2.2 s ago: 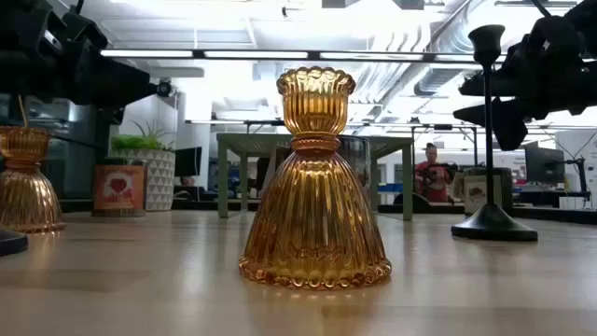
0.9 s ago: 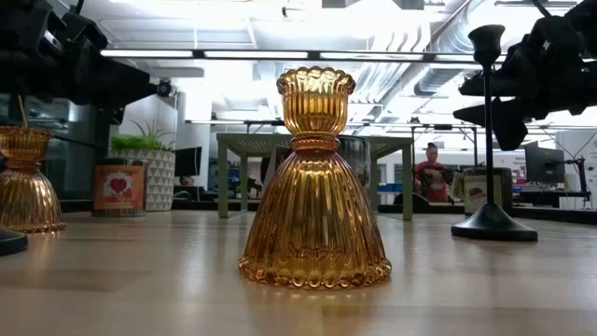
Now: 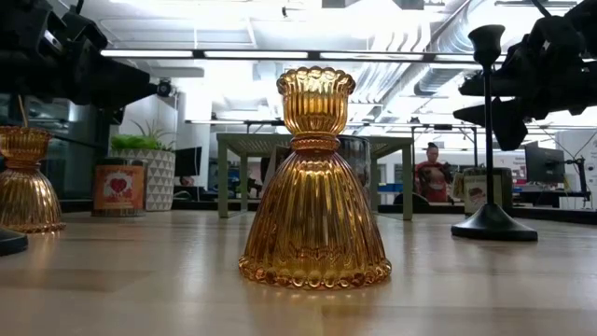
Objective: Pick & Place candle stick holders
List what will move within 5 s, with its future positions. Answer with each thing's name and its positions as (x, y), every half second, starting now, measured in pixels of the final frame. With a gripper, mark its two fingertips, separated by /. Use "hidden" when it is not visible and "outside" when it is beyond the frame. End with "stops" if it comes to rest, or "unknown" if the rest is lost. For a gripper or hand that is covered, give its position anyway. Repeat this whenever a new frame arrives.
robot's left gripper: (157, 93)/(150, 83) (157, 93)/(151, 83) (157, 93)/(151, 83) (157, 89)/(150, 78) (152, 99)/(152, 83) (115, 98)/(126, 76) (86, 110)/(107, 100) (109, 121)/(139, 117) (111, 140)/(145, 145) (115, 146)/(149, 151) (113, 155)/(146, 161)

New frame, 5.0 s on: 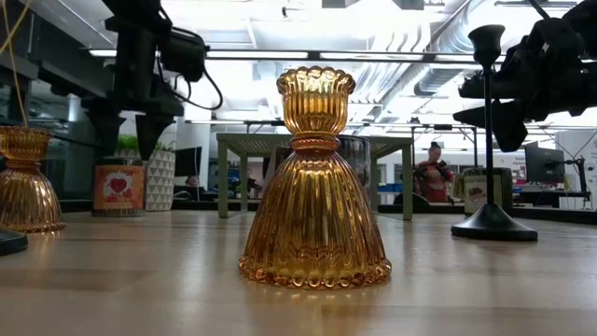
candle mug with orange heart label: (118, 188) (117, 188) (117, 188) (117, 188) (127, 172) (144, 153) (189, 124) (234, 94) (251, 109) (255, 116) (254, 117)
robot's left gripper: (113, 155)/(146, 161) (112, 164)/(143, 172) (109, 182)/(140, 188) (109, 187)/(137, 193) (115, 188)/(140, 192) (133, 148)/(159, 147) (179, 98)/(204, 91) (227, 101)/(244, 97) (247, 118)/(263, 116) (245, 124)/(262, 123) (245, 125)/(263, 122)

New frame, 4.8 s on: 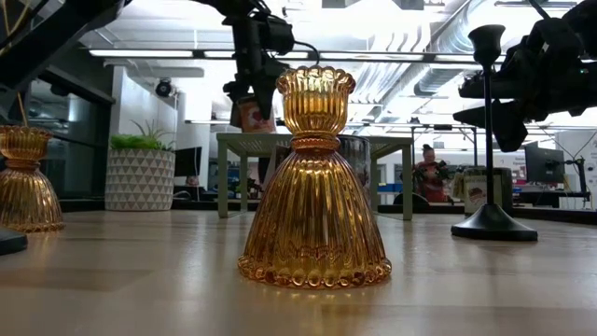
robot's left gripper: (246, 124)/(264, 122) (245, 130)/(263, 127) (246, 130)/(265, 127) (249, 128)/(268, 126) (254, 121)/(272, 117) (253, 119)/(271, 116) (260, 116)/(278, 113) (261, 109)/(279, 107) (270, 82)/(284, 78) (291, 64)/(302, 57) (289, 95)/(312, 83)

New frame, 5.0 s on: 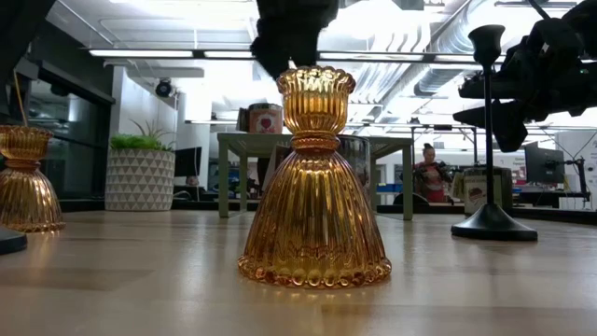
candle mug with pale floral label: (328, 184) (328, 184) (328, 184) (328, 184) (328, 184) (331, 184) (340, 186) (349, 187) (352, 187) (348, 186) (326, 112)
robot's left gripper: (289, 95)/(312, 83) (293, 119)/(337, 96) (310, 125)/(360, 97) (316, 141)/(366, 120) (317, 142)/(366, 121) (320, 146)/(369, 126) (323, 168)/(370, 153) (342, 176)/(387, 162) (347, 182)/(392, 171) (344, 181)/(386, 172) (324, 117)/(362, 92)

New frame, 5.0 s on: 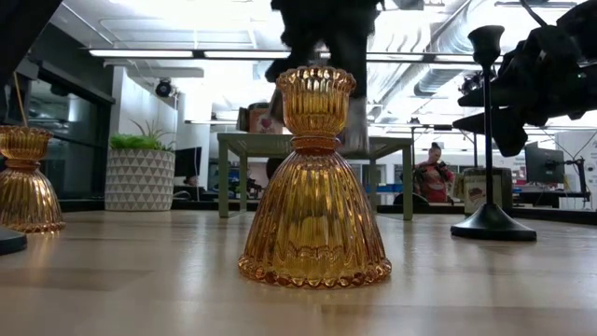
candle mug with pale floral label: (326, 112) (313, 57) (303, 81) (306, 100) (307, 109) (306, 112) stops
robot's left gripper: (324, 117)/(362, 92) (313, 68)/(343, 50) (301, 85)/(326, 78) (303, 105)/(330, 98) (294, 110)/(325, 103) (293, 118)/(325, 113) (293, 120)/(325, 115) (292, 118)/(326, 114) (296, 113)/(329, 109) (293, 79)/(322, 75) (325, 74)/(327, 72)

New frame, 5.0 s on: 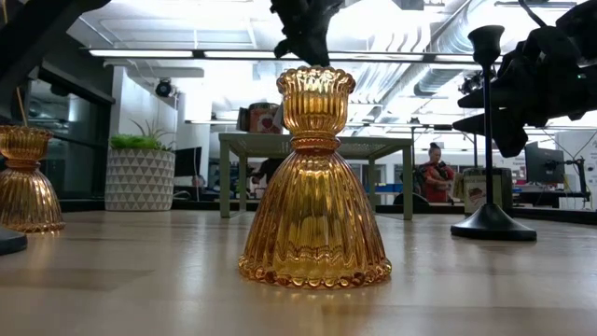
robot's left gripper: (325, 74)/(327, 72) (329, 96)/(329, 96) (320, 109)/(320, 109) (310, 112)/(310, 112) (307, 117)/(307, 117) (307, 117)/(307, 117) (280, 107)/(280, 107) (268, 111)/(268, 111) (270, 113)/(270, 113) (299, 116)/(299, 116) (301, 119)/(301, 119)

